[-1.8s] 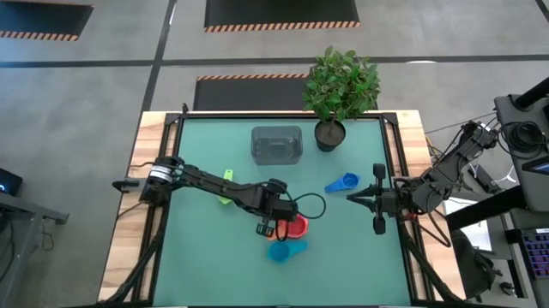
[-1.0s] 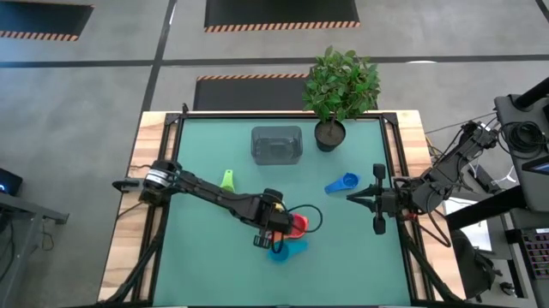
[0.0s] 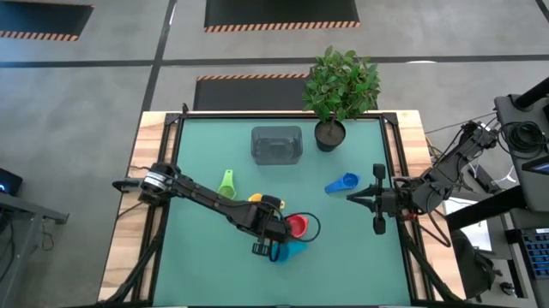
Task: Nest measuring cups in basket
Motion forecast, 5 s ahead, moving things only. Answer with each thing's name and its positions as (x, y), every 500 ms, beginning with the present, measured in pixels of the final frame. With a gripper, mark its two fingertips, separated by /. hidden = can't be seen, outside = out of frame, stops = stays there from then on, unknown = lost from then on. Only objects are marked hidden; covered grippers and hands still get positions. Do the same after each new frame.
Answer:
robot's left gripper: (274, 227)/(274, 227) (270, 225)/(270, 225) (264, 223)/(264, 223) (260, 225)/(260, 225) (254, 213)/(254, 213) stops
robot's right gripper: (347, 198)/(347, 198) (347, 198)/(347, 198) (346, 198)/(346, 198) (334, 217)/(334, 217) (323, 233)/(323, 233) (308, 248)/(308, 248) (298, 249)/(298, 249) (298, 249)/(299, 239) (299, 250)/(301, 238) (294, 264)/(295, 251) (291, 261)/(292, 248)

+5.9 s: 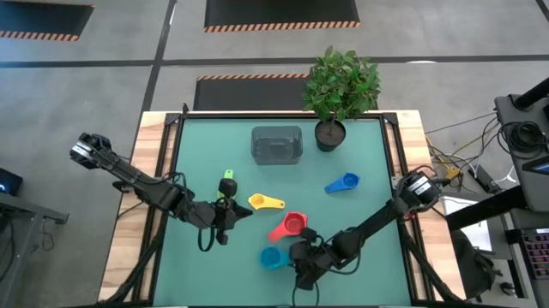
teal measuring cup: (278, 258) (279, 264) (293, 235) (296, 232) (298, 228) (300, 225) (298, 227) (296, 229) (294, 230) stops
robot's left gripper: (253, 212)/(253, 212) (253, 212)/(253, 212) (253, 212)/(253, 212) (253, 212)/(253, 212) (253, 212)/(253, 212) (253, 222)/(253, 222) (255, 227)/(255, 227) (255, 227)/(255, 227) (255, 227)/(255, 227) (256, 227)/(256, 227) (267, 240)/(267, 240)
robot's right gripper: (289, 265)/(290, 257) (291, 269)/(292, 261) (305, 243)/(307, 234) (310, 236)/(314, 229) (308, 238)/(314, 227) (314, 231)/(315, 227) (321, 223)/(321, 223) (301, 248)/(301, 248) (303, 245)/(303, 245) (283, 253)/(283, 253) (288, 243)/(288, 243)

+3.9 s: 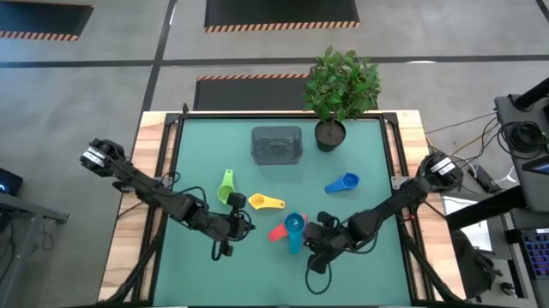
robot's left gripper: (255, 227)/(255, 227) (256, 227)/(256, 227) (265, 238)/(265, 238) (276, 253)/(276, 253) (290, 260)/(290, 260) (290, 250)/(290, 250) (289, 249)/(289, 249) (282, 240)/(282, 240) (286, 253)/(286, 253) (278, 234)/(278, 234) (276, 229)/(276, 229)
robot's right gripper: (304, 245)/(304, 245) (282, 253)/(282, 253) (289, 246)/(289, 246) (284, 236)/(284, 236) (296, 223)/(296, 223) (310, 214)/(310, 214) stops

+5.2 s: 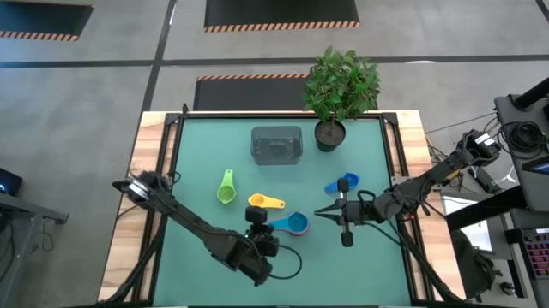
lime green measuring cup: (226, 188) (226, 188) (226, 188) (226, 188) (228, 189) (232, 192) (237, 194) (251, 199) (272, 205) (290, 211) (294, 215)
robot's left gripper: (274, 226)/(274, 226) (261, 218)/(261, 218) (247, 207)/(247, 207) (231, 203)/(231, 203) (228, 198)/(228, 205) (227, 198)/(228, 204) (233, 202)/(233, 203) (256, 206)/(256, 207) (279, 223)/(279, 224) (289, 223)/(289, 225) (292, 227)/(292, 229)
robot's right gripper: (314, 213)/(314, 213) (317, 193)/(317, 193) (320, 191)/(320, 191) (319, 195)/(319, 195) (319, 192)/(319, 192) stops

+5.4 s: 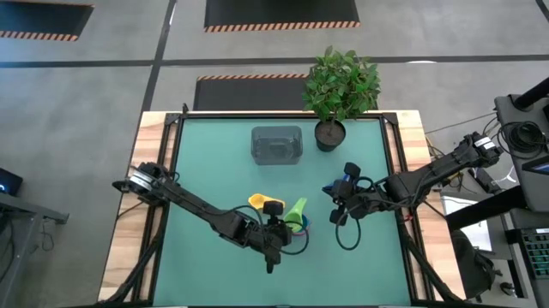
robot's left gripper: (292, 229)/(292, 231) (293, 226)/(292, 233) (293, 222)/(292, 231) (267, 220)/(266, 226) (260, 219)/(260, 225) stops
robot's right gripper: (323, 189)/(323, 189) (323, 189)/(323, 189) (323, 193)/(323, 193) (322, 215)/(322, 215) (320, 219)/(320, 219) (309, 200)/(309, 200) (295, 192)/(295, 192) (303, 202)/(303, 202) (308, 203)/(308, 203) (303, 198)/(303, 198) (303, 196)/(303, 196)

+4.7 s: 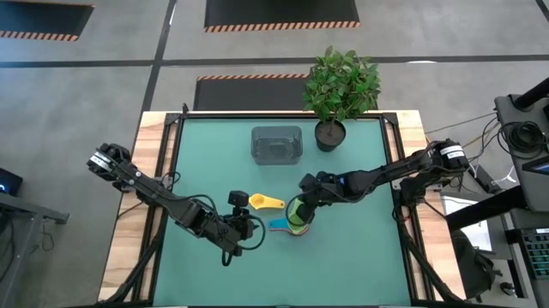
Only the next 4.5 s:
robot's right gripper: (298, 198)/(298, 198) (307, 197)/(307, 197) (306, 198)/(306, 198) (294, 201)/(294, 201) (289, 201)/(289, 201) (290, 197)/(290, 197) (282, 209)/(282, 209) (280, 208)/(280, 208) (281, 216)/(281, 216) (282, 218)/(282, 218)

